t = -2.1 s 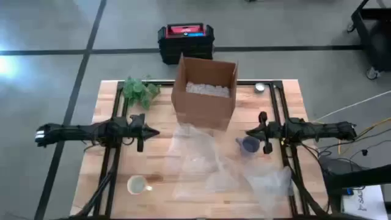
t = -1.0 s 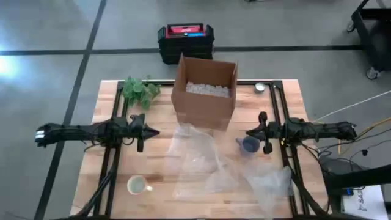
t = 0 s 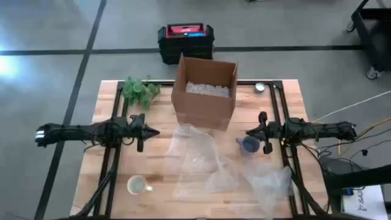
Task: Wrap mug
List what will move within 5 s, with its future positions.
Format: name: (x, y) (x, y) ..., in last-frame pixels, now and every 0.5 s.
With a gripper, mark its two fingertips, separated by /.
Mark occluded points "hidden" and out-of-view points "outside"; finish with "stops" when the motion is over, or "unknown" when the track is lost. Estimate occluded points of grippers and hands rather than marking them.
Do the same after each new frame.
left gripper: (159, 132)/(159, 133) (159, 130)/(159, 131) (159, 122)/(159, 124) (160, 121)/(160, 123) (166, 130)/(166, 134) (171, 139)/(171, 144) (173, 146)/(173, 152) (170, 150)/(170, 156) (171, 156)/(172, 158) (175, 160)/(175, 162) (178, 163)/(178, 165)
right gripper: (246, 132)/(246, 133) (246, 131)/(246, 132) (248, 125)/(248, 126) (245, 125)/(246, 127) (236, 133)/(237, 138) (226, 142)/(228, 150) (219, 149)/(221, 158) (215, 153)/(217, 162) (216, 157)/(217, 162) (217, 159)/(217, 162) (217, 160)/(217, 162)

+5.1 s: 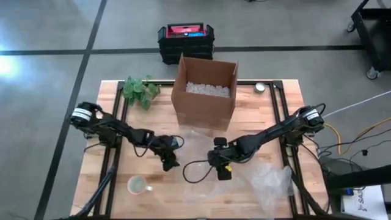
clear bubble wrap sheet: (204, 167) (205, 162) (206, 156) (200, 154) (197, 152) (195, 152) (195, 153) (195, 158) (197, 161) stops
left gripper: (179, 164)/(179, 166) (179, 155)/(179, 157) (171, 153)/(171, 155) (157, 153)/(157, 155) (155, 153)/(155, 155) (156, 155)/(156, 156) (160, 151)/(160, 153) (168, 154)/(168, 156) (171, 155)/(171, 157) stops
right gripper: (217, 161)/(218, 163) (196, 161)/(196, 163) (202, 162)/(202, 165) (216, 158)/(216, 161) (222, 150)/(222, 152) (220, 144)/(220, 146) (222, 142)/(222, 146) (231, 153)/(232, 159) (233, 175)/(234, 183) (232, 187)/(234, 193) (231, 190)/(233, 194)

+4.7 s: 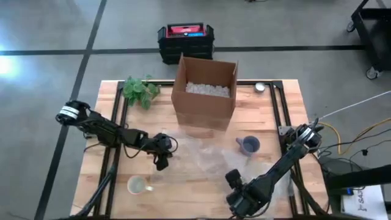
left gripper: (172, 155)/(172, 156) (172, 155)/(172, 156) (165, 163)/(165, 165) (165, 163)/(165, 165) (168, 163)/(168, 165) (171, 159)/(171, 161) (172, 156)/(172, 158) (173, 157)/(173, 159) (173, 158)/(173, 160) (171, 162)/(171, 163) (169, 165)/(169, 167)
right gripper: (231, 189)/(235, 194) (232, 191)/(233, 193) (231, 157)/(231, 159) (227, 139)/(228, 141) (233, 129)/(233, 133) (239, 139)/(239, 146) (231, 167)/(234, 175) (227, 184)/(231, 190) (231, 185)/(232, 187) (232, 161)/(233, 163) (234, 137)/(234, 139)

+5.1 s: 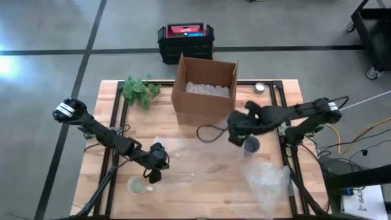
blue mug: (249, 146) (249, 146) (249, 146) (249, 146) (249, 146) (249, 146) (238, 149) (210, 155) (198, 156) (197, 153) (195, 151)
left gripper: (169, 166)/(169, 167) (169, 166)/(169, 167) (161, 158)/(159, 166) (161, 159)/(158, 167) (161, 159)/(158, 167) (162, 159)/(160, 166) (164, 159)/(162, 166) (165, 160)/(164, 165) (167, 161)/(166, 165) stops
right gripper: (235, 132)/(235, 134) (233, 133)/(233, 136) (233, 130)/(232, 136) (249, 128)/(247, 136) (248, 141)/(247, 150) (247, 146)/(246, 153) (237, 150)/(237, 154) (214, 157)/(214, 161) (202, 158)/(203, 163) (198, 156)/(199, 162) (194, 153)/(195, 160)

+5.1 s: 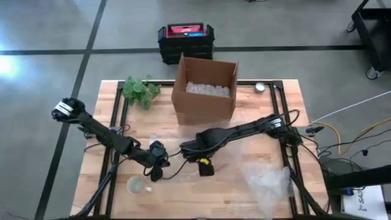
clear bubble wrap sheet: (197, 156) (197, 156) (197, 156) (197, 156) (191, 156) (186, 157) stops
left gripper: (169, 163)/(169, 165) (173, 164)/(172, 166) (175, 163)/(174, 164) (176, 158)/(176, 160) (181, 151)/(181, 153) (186, 147)/(186, 149) (190, 145)/(190, 146) (192, 150)/(192, 152) (191, 152)/(191, 153) (193, 152)/(193, 153) (195, 152)/(195, 154)
right gripper: (193, 152)/(194, 160) (221, 144)/(220, 153) (240, 142)/(239, 151) (236, 144)/(235, 148) (222, 146)/(222, 148) (205, 151)/(205, 152) (188, 155)/(189, 157) (194, 151)/(194, 153) stops

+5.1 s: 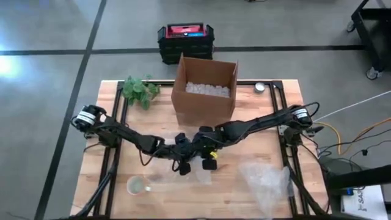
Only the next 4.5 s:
right gripper: (195, 150)/(195, 152) (199, 148)/(200, 154) (203, 151)/(204, 156) (195, 150)/(196, 153) (194, 150)/(194, 153) stops

